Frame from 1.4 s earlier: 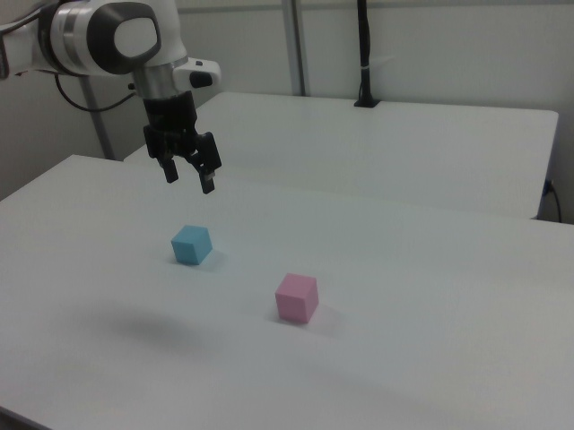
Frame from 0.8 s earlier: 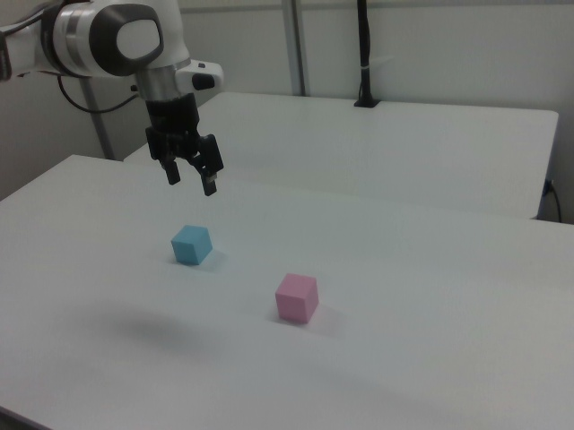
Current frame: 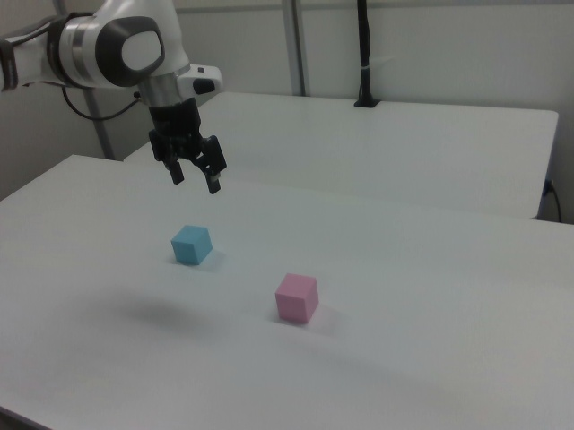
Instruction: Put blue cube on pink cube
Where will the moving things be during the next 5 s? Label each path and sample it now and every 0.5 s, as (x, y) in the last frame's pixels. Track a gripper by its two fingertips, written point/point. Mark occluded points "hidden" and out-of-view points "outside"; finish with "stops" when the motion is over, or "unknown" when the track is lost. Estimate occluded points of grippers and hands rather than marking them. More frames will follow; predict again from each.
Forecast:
blue cube: (192, 245) (192, 245) (192, 245) (192, 245) (192, 241) (193, 231) (202, 210) (216, 192) (243, 219) (270, 246) (292, 268)
robot gripper: (178, 182)/(215, 192) (176, 194)/(212, 202) (173, 207)/(208, 212) (172, 224)/(206, 228) (173, 232)/(204, 238) (176, 221)/(202, 231) (185, 199)/(211, 211) (197, 179)/(225, 193) (224, 206)/(253, 220) (251, 233)/(281, 246) (273, 256)/(305, 268)

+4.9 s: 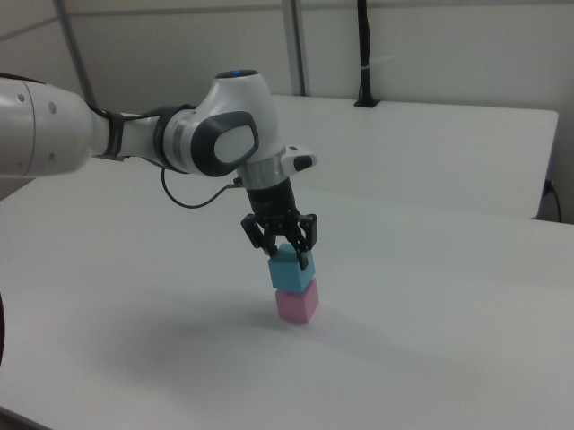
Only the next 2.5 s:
robot gripper: (273, 255)/(304, 268) (272, 260)/(309, 269) (271, 264)/(314, 270) (236, 238)/(279, 245) (190, 203)/(232, 211) (145, 167)/(184, 177)

